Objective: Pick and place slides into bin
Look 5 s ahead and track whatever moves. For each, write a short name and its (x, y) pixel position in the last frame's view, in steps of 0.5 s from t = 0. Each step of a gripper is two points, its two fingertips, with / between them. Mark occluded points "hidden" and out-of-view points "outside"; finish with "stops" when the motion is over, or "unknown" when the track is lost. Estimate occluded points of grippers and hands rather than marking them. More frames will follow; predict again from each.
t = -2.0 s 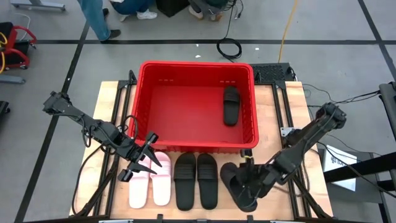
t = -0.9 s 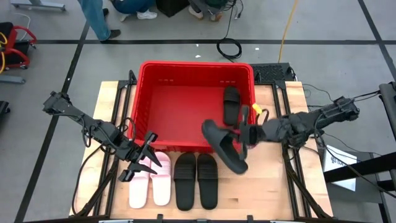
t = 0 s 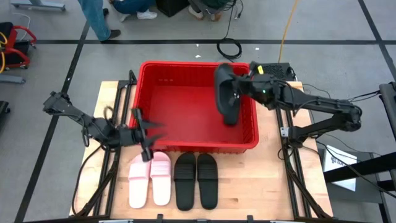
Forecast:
small black slide: (225, 90) (222, 90) (217, 97) (216, 98) (216, 99) (216, 100) (216, 101) (215, 103) stops
robot's left gripper: (165, 124)/(167, 131) (144, 84)/(148, 90) (149, 75)/(152, 80) (149, 72)/(152, 78) (150, 74)/(153, 80) (150, 74)/(153, 79) (150, 74)/(153, 80) (153, 77)/(155, 83) stops
robot's right gripper: (230, 72)/(230, 72) (223, 75)/(223, 75) (217, 82)/(217, 82) (214, 86)/(214, 85) (214, 87)/(214, 87) (215, 88)/(215, 87) (215, 90)/(216, 85) (214, 94)/(215, 87) (215, 96)/(216, 88) (214, 100)/(214, 92) (215, 90)/(217, 82)

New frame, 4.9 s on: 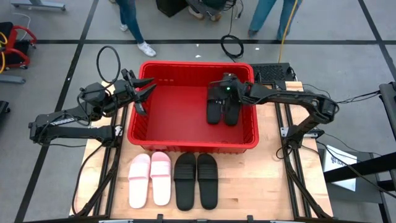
robot's left gripper: (154, 79)/(156, 84) (158, 88)/(159, 94) (161, 107)/(160, 114) (163, 131)/(161, 138) (166, 142)/(163, 150) (163, 149)/(161, 156) (164, 150)/(162, 157) (164, 150)/(162, 157) (163, 151)/(161, 159) stops
robot's right gripper: (214, 92)/(216, 84) (213, 90)/(215, 81) (209, 103)/(211, 94) (207, 132)/(207, 122) (210, 166)/(208, 155) (209, 177)/(209, 167) (204, 181)/(204, 171) (199, 186)/(200, 177) (200, 189)/(200, 180) (204, 187)/(203, 179) (206, 182)/(205, 174)

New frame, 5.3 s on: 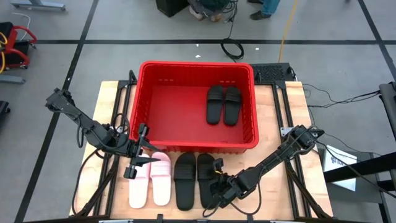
large black slide: (207, 181) (207, 180) (207, 179) (209, 181) (212, 186) (212, 189) (210, 192) (206, 191) (196, 164) (200, 122) (201, 107)
robot's left gripper: (162, 152)/(160, 160) (162, 152)/(160, 160) (162, 152)/(160, 160) (162, 152)/(160, 160) (162, 152)/(160, 160) (162, 152)/(160, 160) (162, 152)/(160, 160) (162, 152)/(160, 159) (159, 135)/(159, 142) (156, 106)/(158, 113) (154, 81)/(157, 87)
robot's right gripper: (207, 178)/(206, 171) (205, 173)/(205, 167) (204, 170)/(204, 170) (205, 171)/(205, 171) (208, 175)/(208, 175) (208, 176)/(208, 176) (204, 181)/(204, 180) (201, 179)/(201, 178) (195, 148)/(195, 148) (203, 105)/(204, 104) (208, 80)/(208, 80)

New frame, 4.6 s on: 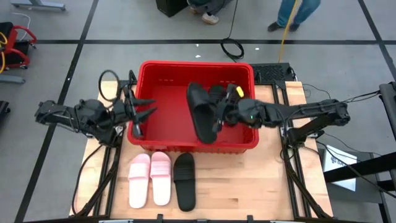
large black slide: (202, 113) (201, 105) (200, 97) (199, 99) (198, 101) stops
robot's left gripper: (155, 101)/(157, 107) (153, 78)/(156, 83) (156, 72)/(159, 77) (156, 70)/(158, 75) (156, 70)/(158, 75) (156, 70)/(159, 75) stops
robot's right gripper: (206, 97)/(206, 97) (207, 79)/(207, 79) (202, 84)/(202, 84) (200, 86)/(200, 86) (198, 88)/(198, 88) (197, 91)/(197, 90) (198, 90)/(198, 90) (197, 90)/(197, 89) (198, 89)/(198, 89) (199, 91)/(200, 88) (199, 93)/(200, 88)

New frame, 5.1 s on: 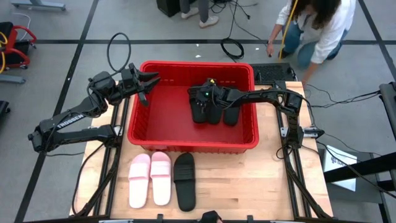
robot's left gripper: (158, 73)/(160, 78) (158, 74)/(160, 79) (158, 74)/(160, 79) (159, 76)/(161, 81) (160, 77)/(161, 83) (160, 85)/(161, 91) (161, 100)/(163, 106) (166, 124)/(168, 130) (163, 151)/(165, 156) (168, 170)/(171, 174) (176, 180)/(179, 184)
robot's right gripper: (198, 93)/(200, 88) (198, 94)/(200, 89) (198, 93)/(200, 88) (199, 92)/(201, 87) (199, 83)/(202, 78) (198, 85)/(201, 80) (198, 94)/(200, 89) (198, 102)/(200, 97) (195, 118)/(197, 112) (195, 129)/(196, 123) (196, 137)/(197, 131)

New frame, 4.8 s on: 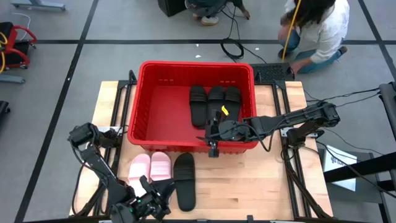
large black slide: (184, 181) (184, 181) (184, 181) (184, 181) (184, 181) (184, 181) (184, 181) (185, 181) (184, 183) (183, 186) (180, 193)
robot's left gripper: (175, 179)/(177, 183) (179, 184)/(182, 188) (182, 184)/(185, 188) (189, 185)/(190, 189) (189, 184)/(190, 188) (187, 177)/(187, 182) (187, 173)/(187, 177) (188, 168)/(188, 173) (188, 171)/(188, 172) (186, 176)/(186, 176) (184, 182)/(184, 182)

